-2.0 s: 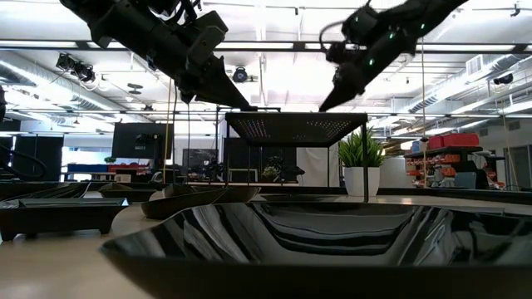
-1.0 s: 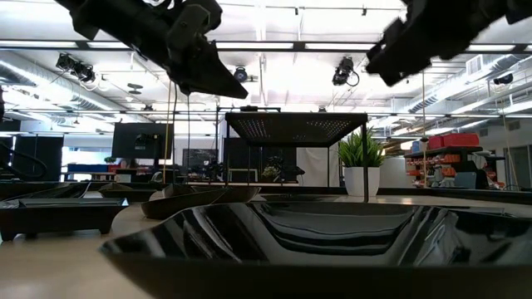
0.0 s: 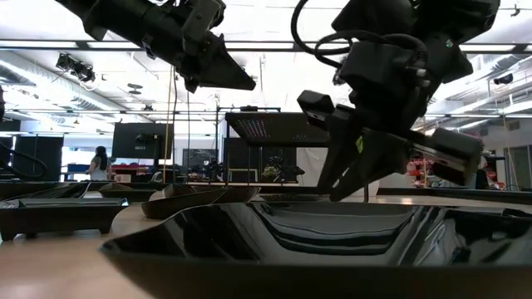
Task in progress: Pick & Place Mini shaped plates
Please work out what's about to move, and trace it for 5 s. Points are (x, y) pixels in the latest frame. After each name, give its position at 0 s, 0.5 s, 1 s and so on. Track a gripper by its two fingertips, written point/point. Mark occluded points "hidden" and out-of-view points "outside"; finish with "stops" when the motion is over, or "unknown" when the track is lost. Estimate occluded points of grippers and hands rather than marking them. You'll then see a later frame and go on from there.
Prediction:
black rectangular mini plate: (300, 199) (302, 199) (320, 150) (315, 130) (304, 119) (293, 109) (293, 110) hidden hidden hidden hidden
robot's left gripper: (255, 86)/(255, 85) (255, 85)/(255, 85) (255, 85)/(255, 85) (256, 84)/(256, 84) (255, 86)/(255, 85) (254, 87)/(255, 86) (254, 87)/(255, 86) (254, 87)/(255, 86) (254, 88)/(254, 87) (246, 75)/(246, 74) outside
robot's right gripper: (331, 200)/(320, 193) (327, 212)/(320, 207) (343, 169)/(343, 169) outside (286, 84)/(286, 84) (291, 108)/(291, 108) (291, 110)/(291, 109) (294, 108)/(293, 106) (287, 94)/(287, 94) (309, 37)/(308, 37) (367, 64)/(367, 64)

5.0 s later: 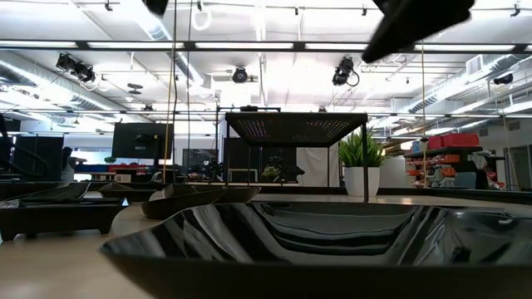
robot's left gripper: outside (78, 27)/(77, 26) outside outside outside outside outside outside outside outside (166, 3)/(166, 3)
robot's right gripper: (367, 64)/(367, 64) (400, 93)/(400, 93) (379, 89)/(379, 89) (377, 87)/(376, 87) (377, 87)/(376, 87) (377, 88)/(376, 87) (379, 98)/(378, 97) (378, 98)/(378, 98) (376, 95)/(376, 95) (376, 96)/(376, 95) (428, 55)/(427, 55)

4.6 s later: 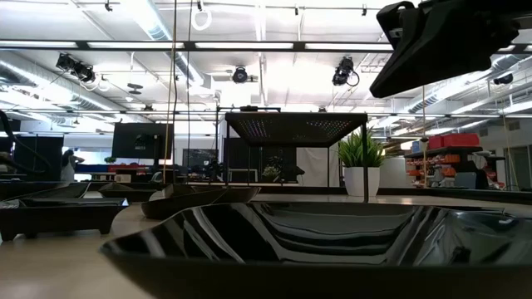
black curved mini plate: hidden hidden (281, 61) (284, 87) (283, 103) (279, 108) (278, 111) (278, 114) hidden hidden hidden
robot's left gripper: outside (210, 19)/(210, 19) (275, 61)/(275, 62) (281, 90)/(281, 90) (276, 104)/(276, 105) (276, 107)/(276, 107) (275, 112)/(276, 113) (277, 111)/(278, 112) (276, 107)/(279, 111) (279, 111)/(279, 111) (250, 76)/(250, 76)
robot's right gripper: (376, 95)/(375, 95) (443, 43)/(442, 43) (469, 21)/(468, 22) (465, 17)/(464, 18) (465, 17)/(464, 17) (465, 17)/(464, 17) (465, 17)/(464, 17) (465, 16)/(464, 17) (465, 16)/(464, 17) (465, 16)/(464, 17) (462, 43)/(462, 43)

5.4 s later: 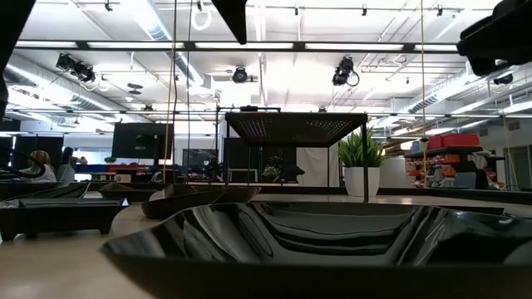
black angular mini plate: (460, 213) (460, 213) (460, 213) (460, 213) (460, 213) (460, 213) (460, 213) (460, 213) (457, 212) (415, 163) (292, 12)
robot's left gripper: (243, 44)/(243, 45) (241, 48)/(241, 48) (231, 119)/(231, 119) (240, 124)/(240, 124) (243, 121)/(243, 120) stops
robot's right gripper: (462, 49)/(462, 49) (463, 54)/(462, 54) (467, 58)/(466, 58) outside outside/(512, 190) (519, 215)/(502, 209) (508, 206)/(507, 205) outside/(505, 196) (516, 226)/(487, 215) (465, 151)/(464, 151) outside

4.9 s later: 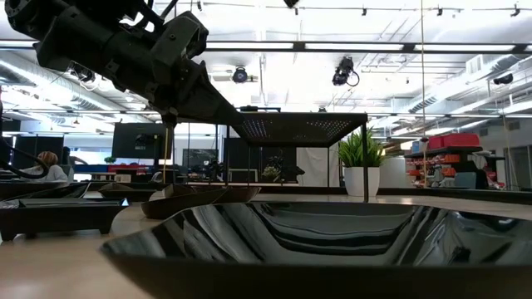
black angular mini plate: (292, 0) (293, 59) (293, 106) (293, 110) hidden hidden hidden hidden hidden hidden hidden
robot's left gripper: (243, 121)/(243, 120) (243, 120)/(243, 120) (244, 119)/(244, 118) (244, 119)/(244, 118) (244, 119)/(244, 118) (244, 119)/(244, 118) (244, 119)/(244, 118) (244, 119)/(244, 118) (244, 119)/(244, 118) (244, 118)/(244, 118) (248, 72)/(248, 72)
robot's right gripper: outside (292, 68)/(292, 68) (294, 100)/(294, 100) (294, 107)/(294, 107) (291, 102)/(290, 98) (317, 109)/(316, 107) (313, 118)/(314, 116) (312, 113)/(311, 112) (379, 47)/(371, 56) outside outside

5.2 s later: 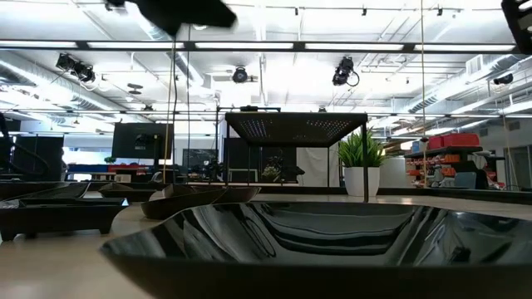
black teardrop mini plate: (184, 204) (184, 204) (178, 205) (207, 179) (319, 83) (381, 29) (384, 25) (387, 22) (387, 23) (391, 23) (397, 23)
robot's left gripper: (230, 18)/(230, 17) (185, 142)/(174, 145) (187, 200)/(181, 205) (190, 194)/(189, 195) (345, 52)/(345, 52) outside outside outside outside outside outside
robot's right gripper: outside outside outside outside outside/(419, 13) outside outside (442, 13)/(403, 21) outside outside outside

